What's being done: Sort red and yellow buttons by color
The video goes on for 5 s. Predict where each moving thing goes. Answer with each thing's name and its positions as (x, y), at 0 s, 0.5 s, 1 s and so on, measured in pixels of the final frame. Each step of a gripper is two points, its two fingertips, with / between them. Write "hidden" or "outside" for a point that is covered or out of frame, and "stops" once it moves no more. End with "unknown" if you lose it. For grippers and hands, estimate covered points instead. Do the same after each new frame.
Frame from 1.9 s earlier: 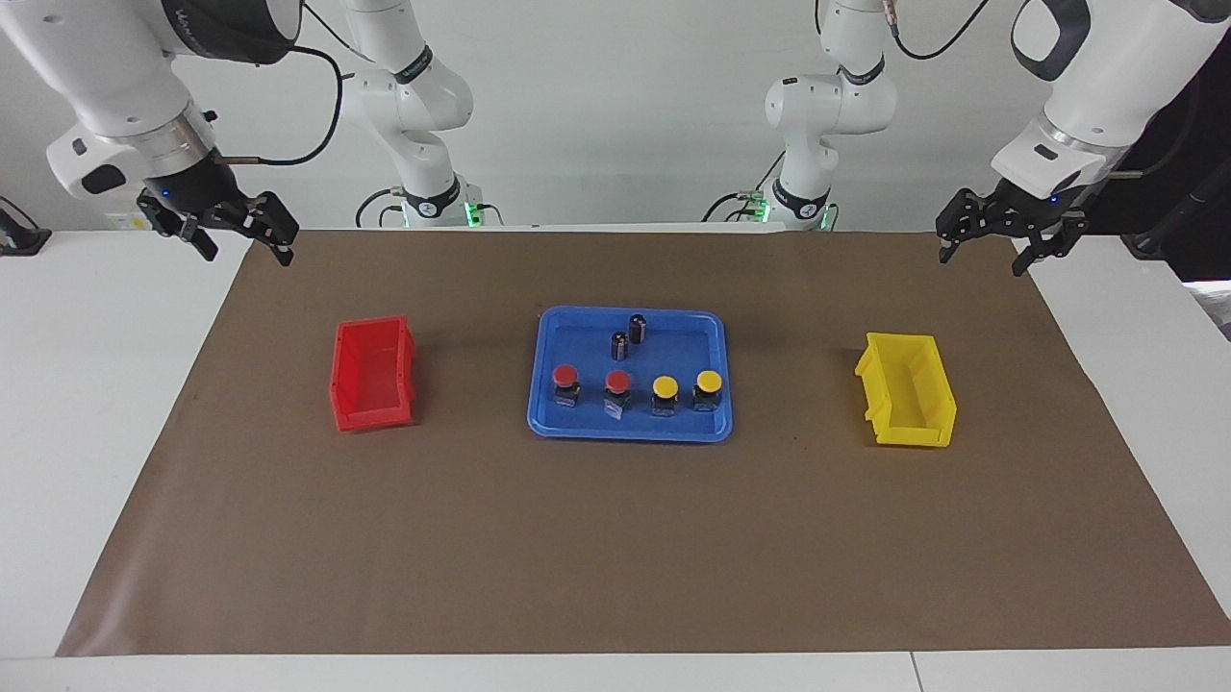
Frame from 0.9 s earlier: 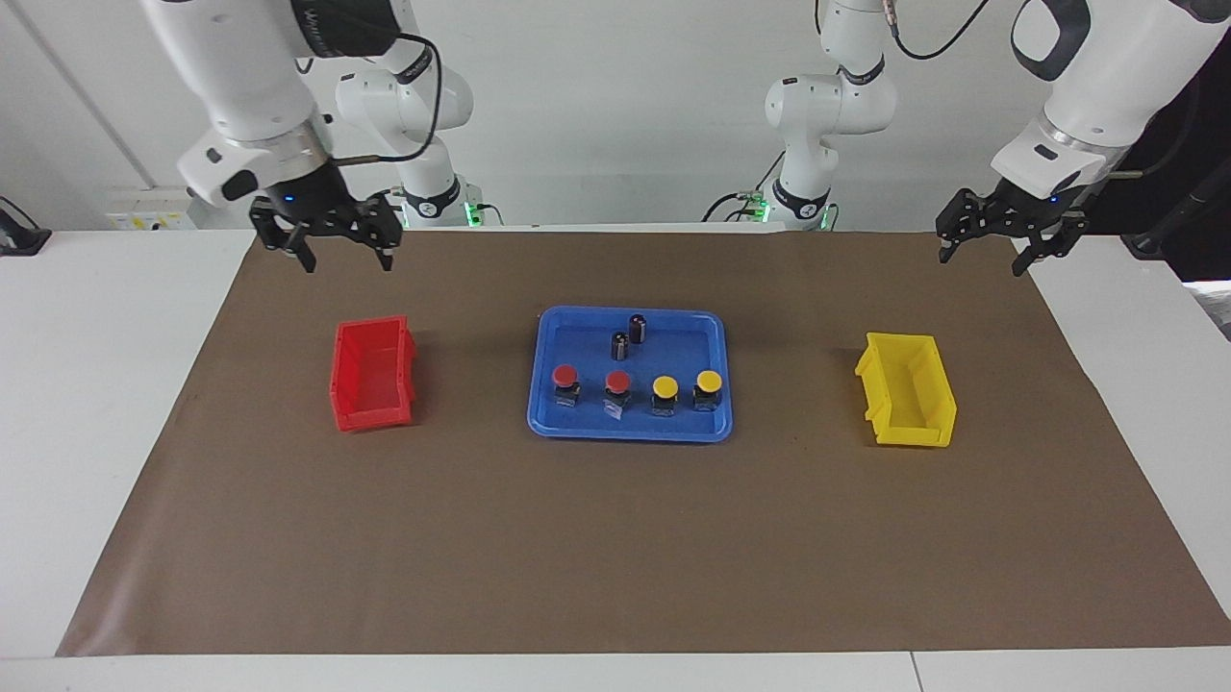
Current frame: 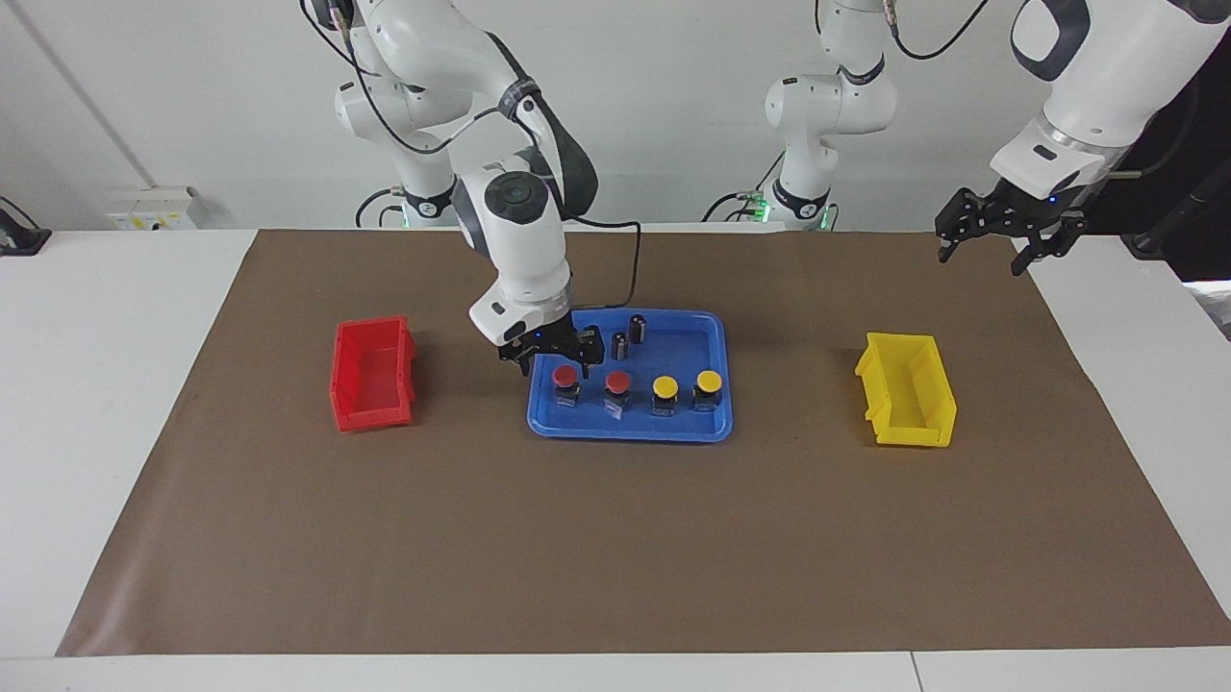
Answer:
red button: (566, 386) (566, 386) (566, 386) (566, 386) (542, 382) (414, 353) (357, 343) (364, 349) (372, 354) stops
yellow button: (708, 390) (708, 390) (708, 390) (708, 390) (708, 390) (708, 390) (708, 390) (708, 390) (733, 366) (832, 355) (913, 369)
robot's left gripper: (948, 257)/(1016, 268) (961, 257)/(1029, 266) (959, 257)/(1027, 267) (945, 259)/(1013, 269) (801, 307)/(862, 312) (718, 364)/(762, 366) (699, 383)/(739, 385) (689, 382)/(725, 384) (701, 366)/(725, 367) (839, 349)/(864, 349) (916, 361)/(941, 361)
robot's right gripper: (529, 373)/(583, 376) (537, 379)/(584, 381) (547, 383)/(585, 384) (551, 385)/(583, 386) (554, 388)/(576, 389) (398, 351)/(423, 349) (325, 341)/(349, 338) (356, 353)/(378, 350) (361, 355)/(382, 353) (356, 357)/(390, 353) (327, 348)/(382, 341)

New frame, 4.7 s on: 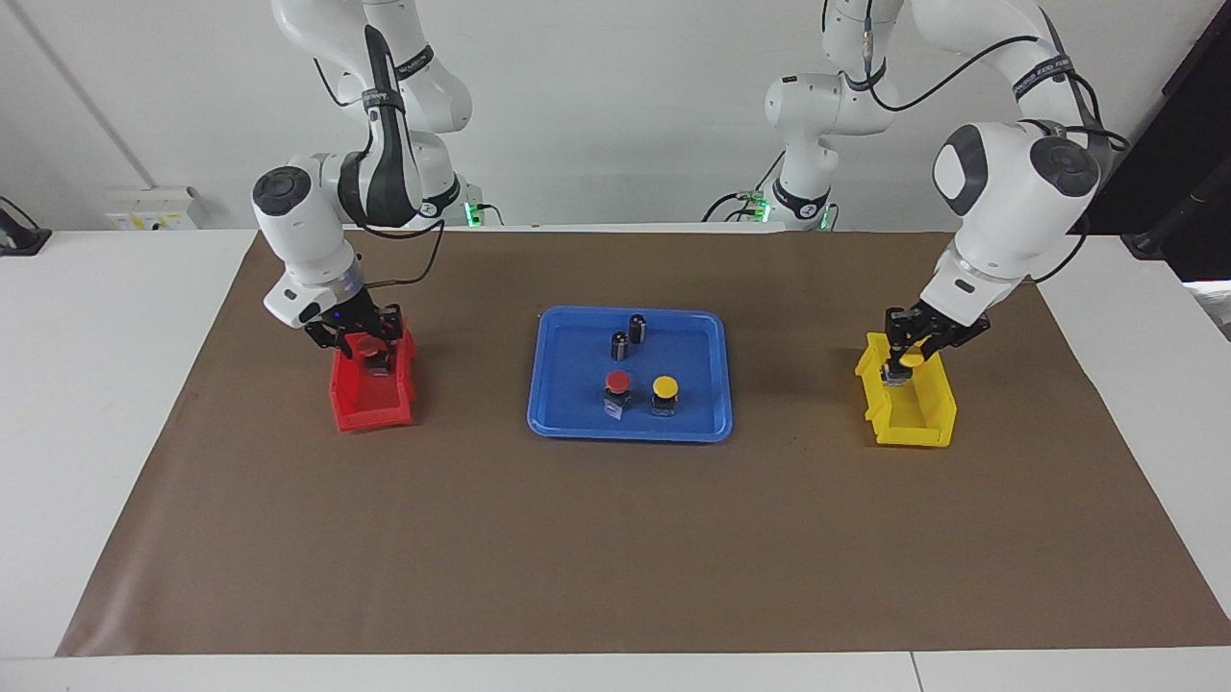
robot's left gripper: (899, 357)/(924, 357) (918, 360)/(941, 361) (903, 369)/(926, 370) (893, 367)/(929, 369) (909, 339)/(962, 343) (788, 314)/(847, 321) (679, 350)/(734, 351) (778, 355)/(838, 361) (868, 353)/(932, 358) (873, 351)/(937, 355) (880, 352)/(944, 355)
robot's right gripper: (351, 357)/(391, 352) (302, 330)/(364, 323) (250, 257)/(321, 251) (215, 249)/(288, 245) (224, 252)/(296, 247) (310, 257)/(382, 256) (469, 300)/(535, 301) (506, 319)/(569, 321) (563, 344)/(622, 345) (588, 381)/(638, 381) (594, 388)/(632, 388)

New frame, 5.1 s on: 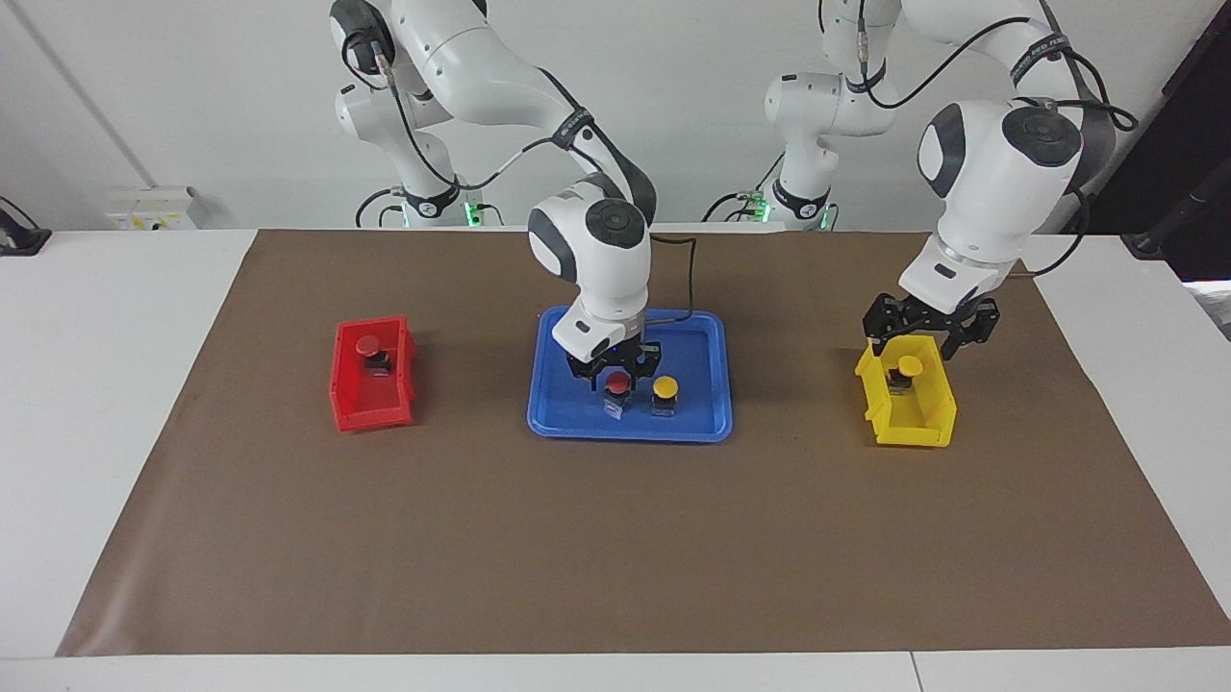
red button: (617, 392) (617, 392) (537, 387) (386, 368) (362, 375) (372, 379) stops
yellow button: (664, 396) (664, 396) (664, 396) (664, 396) (664, 396) (670, 394) (701, 387) (954, 413) (956, 411) (927, 411) (919, 414)
robot's left gripper: (881, 352)/(945, 355) (882, 353)/(946, 355) (800, 373)/(860, 372) (669, 390)/(723, 388) (644, 387)/(697, 385) (652, 389)/(675, 387) (702, 379)/(726, 375) (948, 402)/(973, 400) (944, 401)/(969, 399) (921, 401)/(945, 400) (910, 405)/(942, 403)
robot's right gripper: (595, 388)/(631, 388) (607, 389)/(631, 388) (520, 385)/(547, 383) (355, 370)/(384, 365) (342, 373)/(368, 367) (354, 380)/(380, 374) (344, 376)/(383, 367) (284, 313)/(352, 301) (223, 245)/(298, 239) (187, 244)/(260, 244) (196, 240)/(267, 242)

